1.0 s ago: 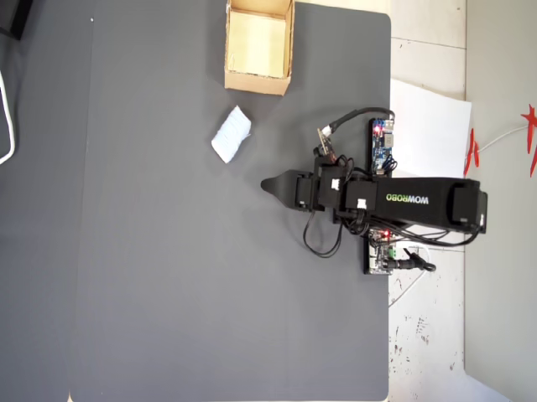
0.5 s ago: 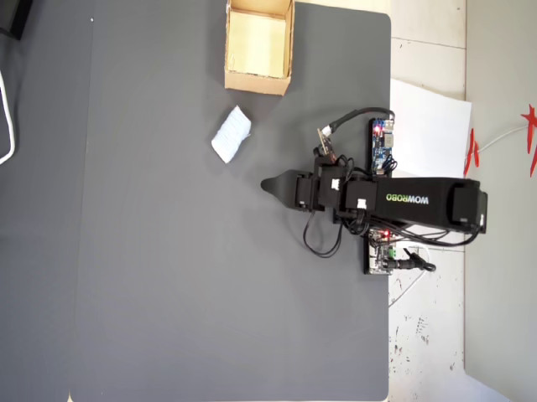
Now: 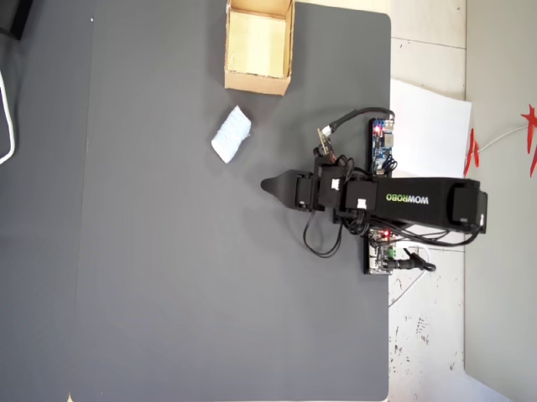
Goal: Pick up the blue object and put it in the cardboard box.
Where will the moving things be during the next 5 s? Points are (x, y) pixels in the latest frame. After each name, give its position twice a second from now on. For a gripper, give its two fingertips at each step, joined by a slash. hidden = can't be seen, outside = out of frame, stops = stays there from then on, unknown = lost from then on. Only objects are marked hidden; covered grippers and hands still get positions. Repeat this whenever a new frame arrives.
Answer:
light blue thread spool: (231, 135) (231, 135) (231, 135) (231, 135) (231, 135) (231, 135) (231, 135) (229, 132) (231, 130) (235, 97) (239, 44)
black robot gripper: (262, 184)/(266, 186) (262, 184)/(266, 186) (262, 184)/(266, 186) (262, 184)/(266, 186) (261, 181)/(267, 184) (251, 172)/(264, 178) (229, 145)/(251, 158) (218, 120)/(243, 143) (221, 118)/(241, 139) (227, 84)/(242, 108) (234, 27)/(244, 57)

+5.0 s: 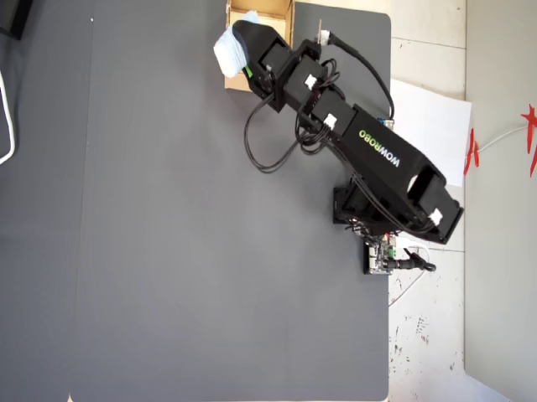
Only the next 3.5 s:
light blue thread spool: (239, 44) (257, 18) (259, 27) stops
black robot gripper: (234, 27)/(244, 57) (256, 2)/(261, 34) (258, 1)/(261, 40) (246, 77)/(254, 103) (253, 153)/(262, 166) (258, 191)/(263, 193) stops

